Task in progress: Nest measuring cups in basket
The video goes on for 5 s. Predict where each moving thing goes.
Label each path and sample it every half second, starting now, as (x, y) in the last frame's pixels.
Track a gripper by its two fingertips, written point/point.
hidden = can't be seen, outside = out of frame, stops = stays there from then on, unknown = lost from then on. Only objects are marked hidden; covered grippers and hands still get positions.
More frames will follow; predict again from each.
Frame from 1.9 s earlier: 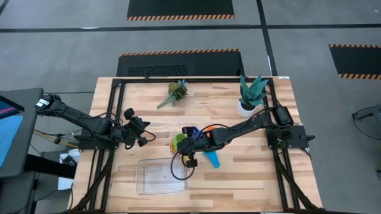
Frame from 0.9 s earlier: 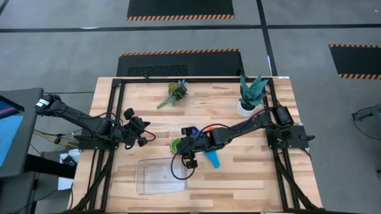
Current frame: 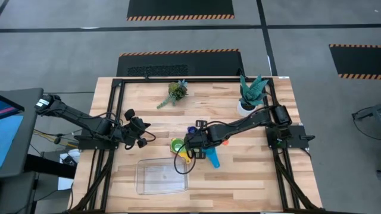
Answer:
light blue measuring cup: (211, 155) (211, 155) (211, 155) (211, 155) (211, 155) (211, 155) (211, 153) (207, 148) (200, 141) (190, 140) (192, 140)
robot's right gripper: (194, 141)/(195, 137) (195, 151)/(194, 147) (193, 158)/(193, 153) (193, 160)/(192, 155) (197, 158)/(196, 154) (204, 156)/(204, 151) (207, 156)/(208, 152) (204, 154)/(204, 153) (201, 147)/(201, 147) (182, 147)/(182, 147) (180, 145)/(180, 144)

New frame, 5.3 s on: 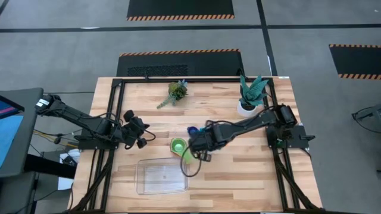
light blue measuring cup: (204, 136) (227, 136) (220, 141) (214, 146) (206, 140) (191, 137) (182, 141) (183, 146) (182, 148) stops
robot's right gripper: (202, 140)/(202, 140) (223, 137)/(223, 137) (209, 145)/(209, 145) (209, 150)/(209, 150) (204, 146)/(204, 145) (183, 141)/(183, 141) (177, 143)/(177, 143) (177, 148)/(178, 148) (177, 149)/(177, 149) (176, 151)/(176, 150) (176, 152)/(177, 149)

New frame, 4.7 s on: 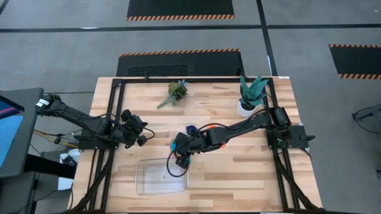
orange measuring cup: (216, 135) (216, 135) (216, 135) (216, 135) (216, 135) (216, 135) (216, 135) (216, 135) (215, 136) (215, 134) (199, 134)
robot's right gripper: (176, 152)/(177, 150) (175, 152)/(177, 148) (180, 144)/(181, 140) (215, 127)/(216, 124) (227, 108)/(228, 104) (215, 108)/(216, 105) (214, 117)/(216, 114) (212, 128)/(213, 121) (213, 133)/(214, 126) (212, 130)/(213, 130) (192, 124)/(192, 124)

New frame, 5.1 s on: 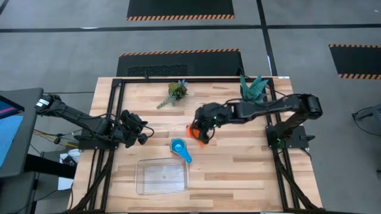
orange measuring cup: (195, 134) (188, 140) (182, 145) (180, 147) stops
robot's right gripper: (191, 127)/(191, 127) (179, 138)/(179, 138) (176, 140)/(176, 140) (176, 141)/(176, 139) (175, 142)/(176, 140) (175, 143)/(177, 140) (180, 138)/(182, 133) (192, 126)/(193, 121) (192, 127)/(193, 123) stops

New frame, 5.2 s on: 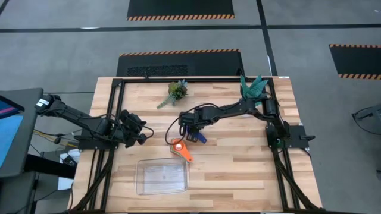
dark blue measuring cup: (196, 134) (197, 136) (191, 139) (186, 143) (181, 146) (182, 149) stops
robot's right gripper: (191, 129)/(192, 125) (192, 130)/(193, 127) (184, 124)/(184, 124) (179, 139)/(179, 139) (178, 138)/(178, 138) (178, 142)/(178, 142) (177, 143)/(177, 140) (176, 142)/(177, 139) (175, 141)/(176, 137) (185, 138)/(186, 134) (181, 138)/(182, 133)

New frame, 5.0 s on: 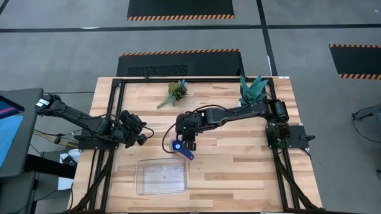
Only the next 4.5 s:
clear plastic basket: (163, 176) (163, 176) (163, 176) (163, 176) (162, 176) (162, 176) (162, 178) (161, 180) (161, 183) (161, 184)
robot's right gripper: (181, 138)/(182, 133) (176, 139)/(177, 131) (177, 143)/(178, 136) (177, 148)/(178, 140) (177, 149)/(178, 141) (177, 152)/(178, 144) (178, 154)/(178, 146) (177, 153)/(177, 150) (177, 152)/(177, 149) (176, 148)/(176, 146)

